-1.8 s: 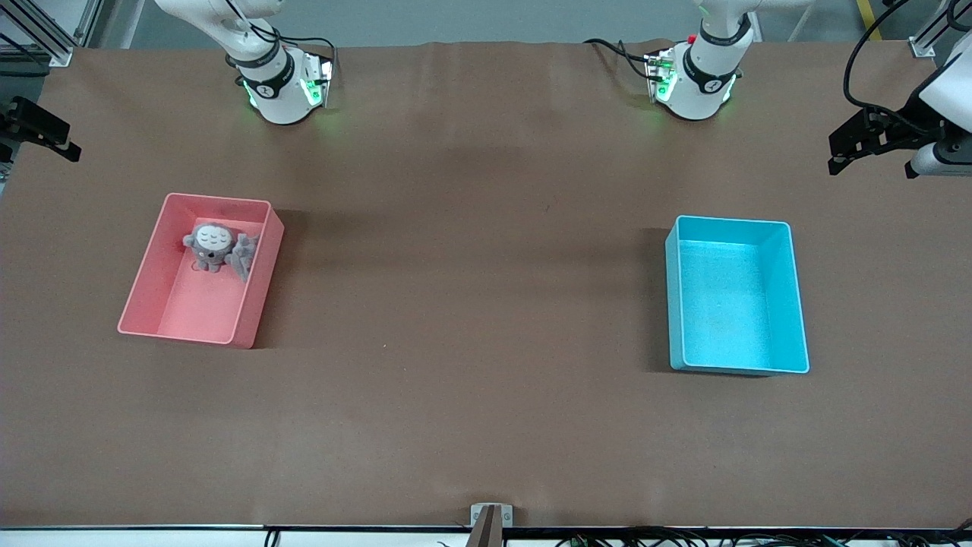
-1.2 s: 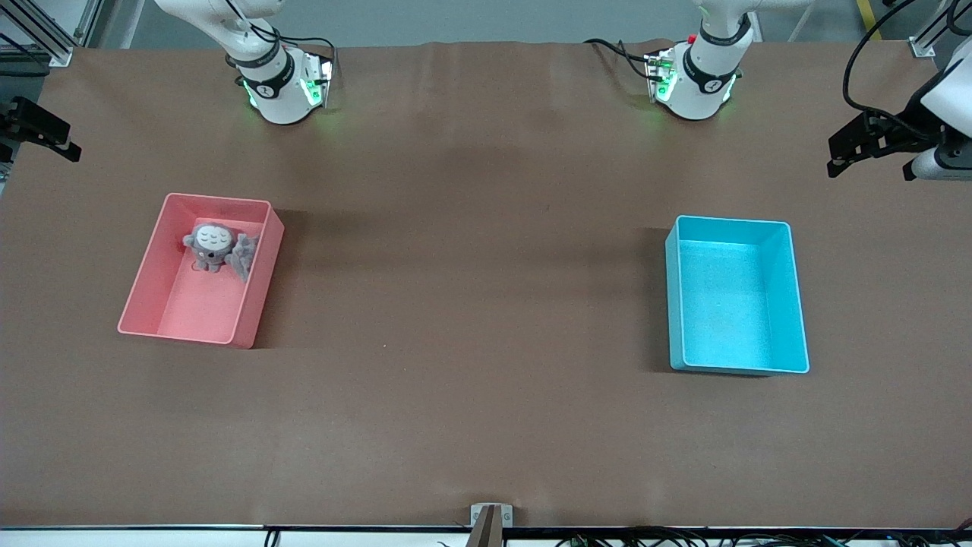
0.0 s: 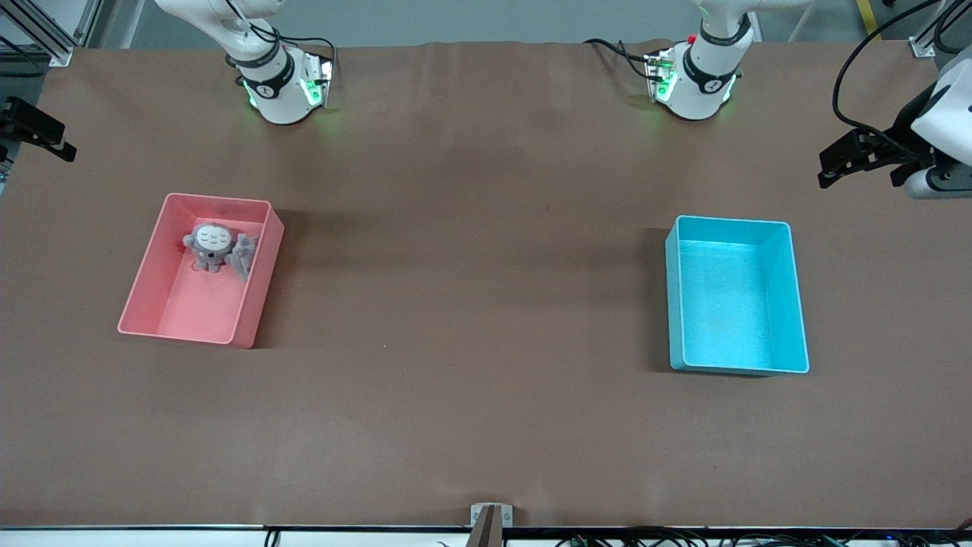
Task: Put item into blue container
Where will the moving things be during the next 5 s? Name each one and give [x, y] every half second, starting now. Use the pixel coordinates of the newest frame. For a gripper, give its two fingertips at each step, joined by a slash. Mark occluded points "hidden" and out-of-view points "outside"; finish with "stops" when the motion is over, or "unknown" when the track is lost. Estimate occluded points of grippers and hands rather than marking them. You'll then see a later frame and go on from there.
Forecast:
robot's left gripper: [823, 183]/[890, 181] [822, 185]/[889, 183] [822, 186]/[889, 184] [820, 187]/[886, 185] [818, 187]/[883, 185] [816, 187]/[881, 185] [803, 187]/[867, 186] [791, 190]/[854, 191] [789, 196]/[852, 197] stops
robot's right gripper: [8, 156]/[72, 156] outside/[61, 156] outside/[64, 164] [19, 231]/[80, 234] [53, 239]/[108, 242] [122, 242]/[163, 247] [171, 236]/[207, 242] [181, 233]/[215, 240] [188, 234]/[222, 240] [192, 235]/[223, 241] [205, 238]/[217, 240]

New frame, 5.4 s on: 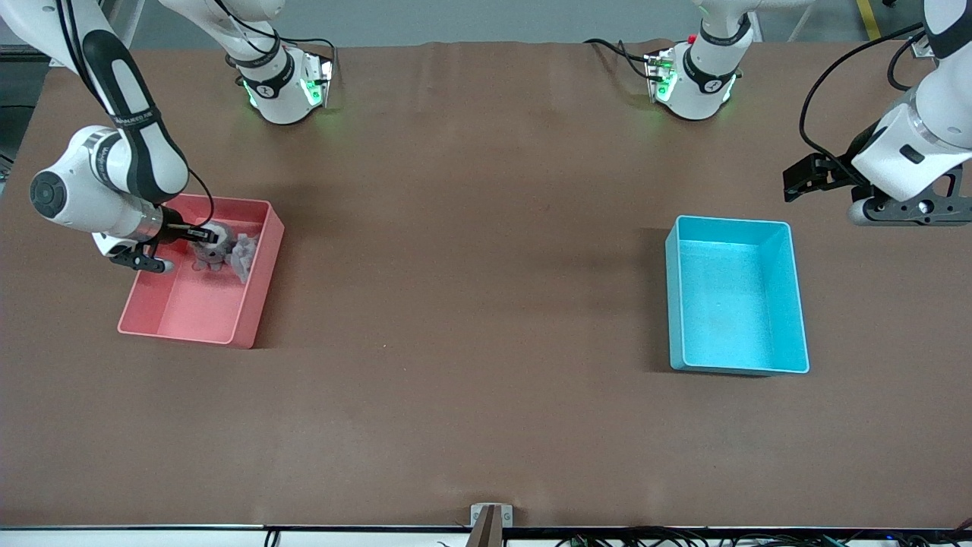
grey and white plush toy: [210, 246] [185, 244] [219, 252] [335, 271] [436, 287] [463, 293] stops
robot's left gripper: [788, 197]/[851, 197] [794, 198]/[856, 197] [800, 197]/[863, 196] [802, 198]/[864, 196] [799, 200]/[860, 198] [789, 206]/[849, 205] [704, 228]/[757, 220] [563, 259]/[608, 242] [458, 272]/[485, 243] [439, 283]/[449, 252] [447, 286]/[454, 260]
robot's right gripper: [206, 237]/[214, 239] [176, 237]/[184, 239] [206, 241]/[216, 245] [337, 266]/[345, 272] [446, 274]/[452, 281] [461, 283]/[469, 293] [434, 281]/[462, 310] [308, 287]/[346, 309] [201, 273]/[241, 283] [208, 255]/[239, 261] [213, 253]/[243, 258]

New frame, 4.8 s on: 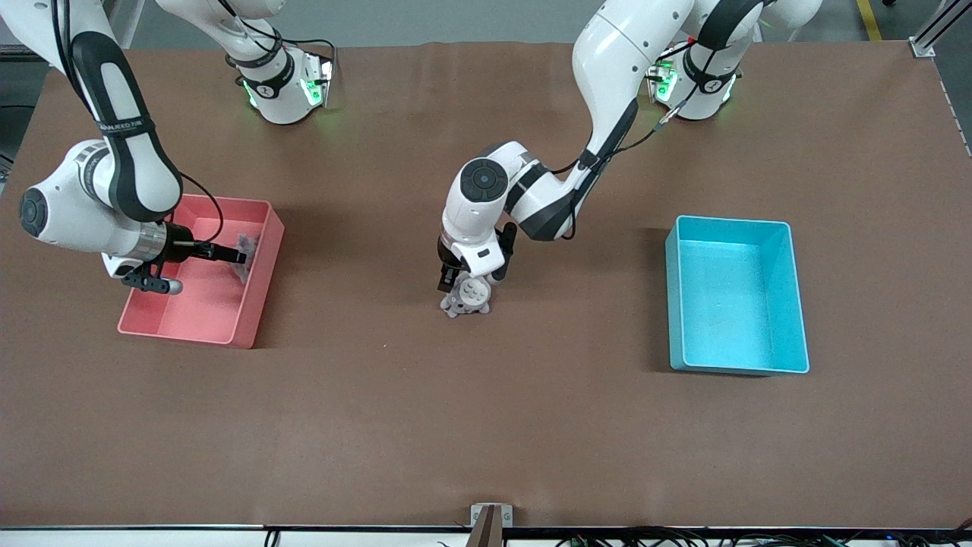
grey and white plush toy: [466, 293] [467, 293] [469, 293] [478, 292] [575, 295] [696, 328] [726, 300] [754, 273] [741, 286] [742, 282] [744, 278]
grey plush toy: [241, 257] [241, 257] [241, 257] [241, 257] [241, 257] [241, 257] [241, 257] [241, 257] [215, 259] [234, 263] [330, 276]
robot's left gripper: [444, 285]/[452, 257] [449, 286]/[456, 264] [455, 282]/[456, 279] [458, 271]/[459, 269] [561, 274]/[563, 272] [695, 305]/[698, 303] [757, 306]/[766, 299] [753, 329]/[791, 306] [794, 328]/[849, 313] [834, 312]/[894, 298] [834, 306]/[896, 294]
robot's right gripper: [212, 253]/[242, 258] [213, 252]/[243, 258] [213, 252]/[243, 258] [214, 252]/[244, 257] [221, 250]/[251, 255] [225, 248]/[255, 254] [236, 250]/[253, 254] [240, 252]/[248, 254] [193, 255]/[201, 256] [225, 254]/[235, 258] [328, 269]/[337, 275]

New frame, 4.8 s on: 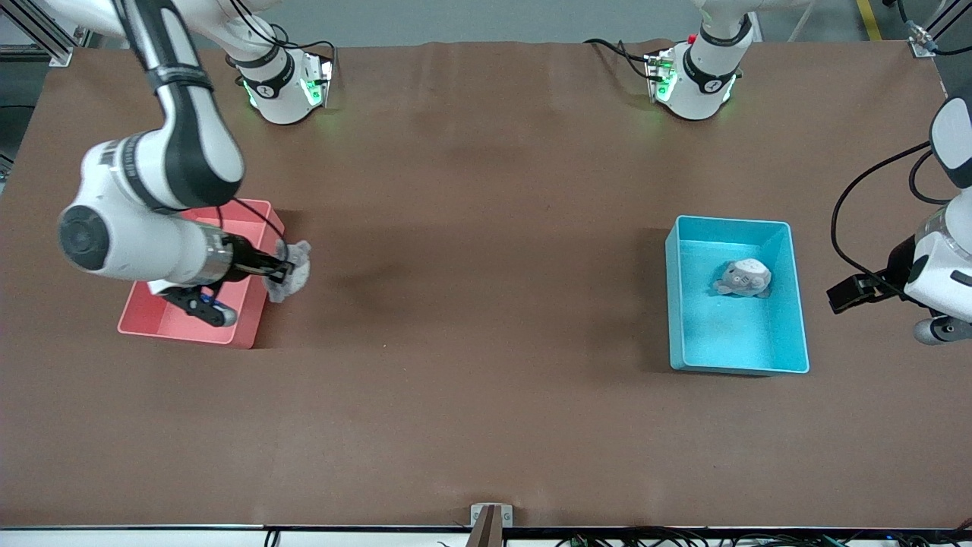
grey plush toy: [289, 270] [389, 284] [455, 283] [474, 285] [478, 294] [478, 297] [478, 297] [478, 298] [478, 299] [485, 308] [559, 319]
robot's left gripper: [837, 308]/[898, 296] [830, 303]/[891, 292] [809, 295]/[866, 284] [735, 295]/[786, 287] [639, 293]/[683, 277] [551, 286]/[588, 264] [496, 293]/[525, 267] [467, 306]/[490, 277] [466, 306]/[485, 280] [479, 311]/[485, 302] [540, 323]/[547, 315]
robot's right gripper: [285, 263]/[295, 268] [387, 275]/[396, 282] [455, 276]/[462, 282] [477, 278]/[484, 285] [474, 278]/[491, 299] [438, 288]/[469, 315] [315, 312]/[358, 328] [172, 301]/[220, 308] [98, 281]/[148, 288] [88, 273]/[141, 278] [82, 264]/[136, 269]

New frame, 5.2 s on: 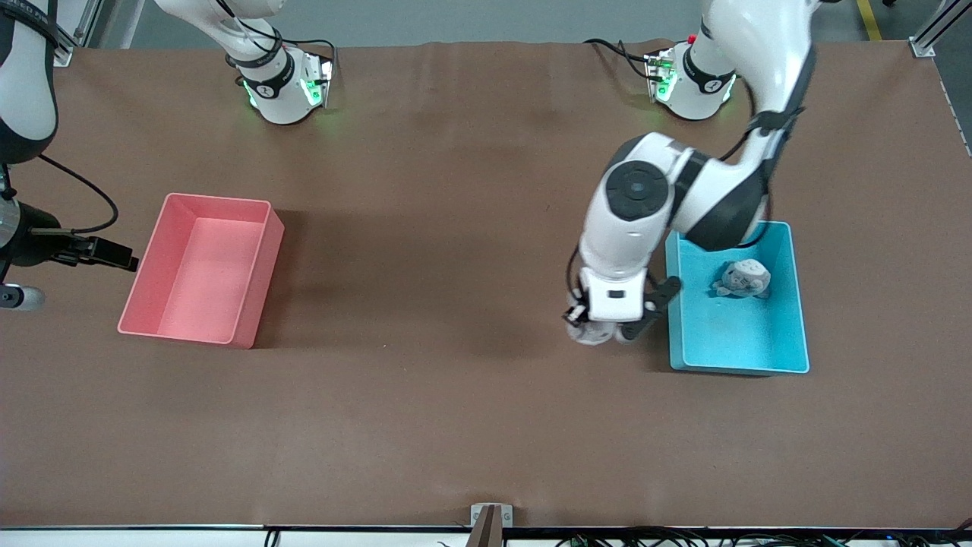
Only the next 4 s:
grey plush toy: [591, 322] [734, 291] [763, 337] [757, 342] stops
robot's left gripper: [583, 321]/[591, 313] [732, 295]/[742, 290] [758, 307]/[794, 287] [779, 303]/[830, 281] [798, 259]/[863, 244] [809, 205]/[881, 197] [831, 184]/[901, 180] [817, 179]/[884, 176] [815, 180]/[883, 177]
robot's right gripper: [79, 260]/[134, 266] [61, 249]/[118, 254] [53, 244]/[111, 249] [63, 226]/[120, 231] [63, 192]/[122, 195] [57, 184]/[116, 188] [51, 175]/[111, 179] [48, 166]/[109, 167] [37, 147]/[100, 148]

